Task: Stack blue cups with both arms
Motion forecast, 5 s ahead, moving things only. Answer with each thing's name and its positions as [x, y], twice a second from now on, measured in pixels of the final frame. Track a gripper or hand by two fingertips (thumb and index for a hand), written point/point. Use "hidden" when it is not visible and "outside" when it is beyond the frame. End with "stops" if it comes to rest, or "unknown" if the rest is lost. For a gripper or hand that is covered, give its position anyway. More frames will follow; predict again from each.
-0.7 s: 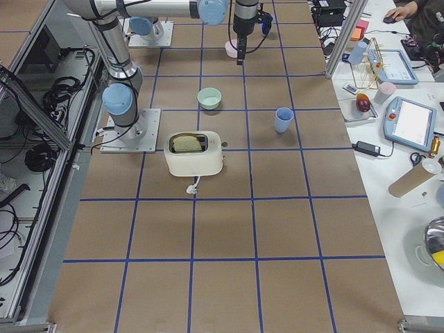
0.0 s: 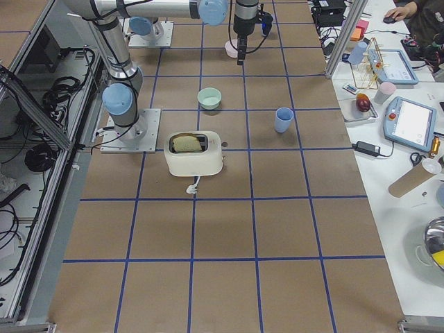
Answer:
blue cup: [284, 120] [284, 120] [284, 120] [283, 120] [283, 120] [282, 121] [284, 117] [286, 114] [287, 110] [287, 101] [287, 91]
right gripper: [239, 65]/[241, 62] [258, 79]/[260, 74] [277, 92]/[278, 87] [284, 105]/[285, 100] [287, 118]/[288, 113] [290, 131]/[290, 125] [290, 127]/[291, 122] [290, 121]/[291, 116] [290, 114]/[291, 110] [290, 105]/[290, 101] [289, 95]/[290, 91]
left gripper: outside outside outside outside outside [265, 26]/[266, 22] [265, 25]/[266, 21] [266, 25]/[267, 21] [266, 24]/[267, 21] [265, 35]/[265, 32] [263, 46]/[263, 43]
human hand: [393, 21]/[384, 18] [397, 18]/[389, 14] [400, 15]/[395, 10] outside outside outside outside outside outside outside outside

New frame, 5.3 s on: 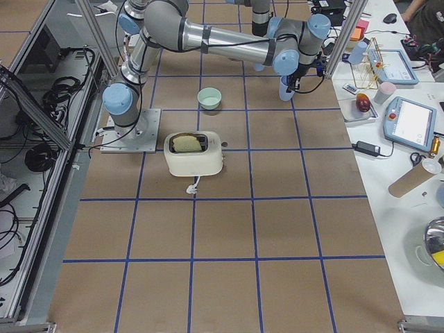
blue cup: [287, 89] [283, 87] [277, 78] [269, 65] [259, 52] [254, 47] [254, 51] [255, 53] [255, 55] [254, 59] [254, 62]
blue cup: [259, 60] [254, 66] stops
right gripper: [289, 92]/[289, 89] [285, 91]/[286, 87] [280, 82]/[281, 78] [271, 68]/[272, 64] [260, 55]/[261, 51] [254, 49]/[255, 45] [254, 52]/[256, 48] [255, 54]/[256, 50] [255, 56]/[256, 52] [258, 56]/[259, 52] [262, 56]/[263, 51]
left gripper: [259, 60]/[259, 56] [255, 63]/[256, 59] [252, 39]/[253, 35] [250, 15]/[251, 11] outside outside outside outside outside outside outside

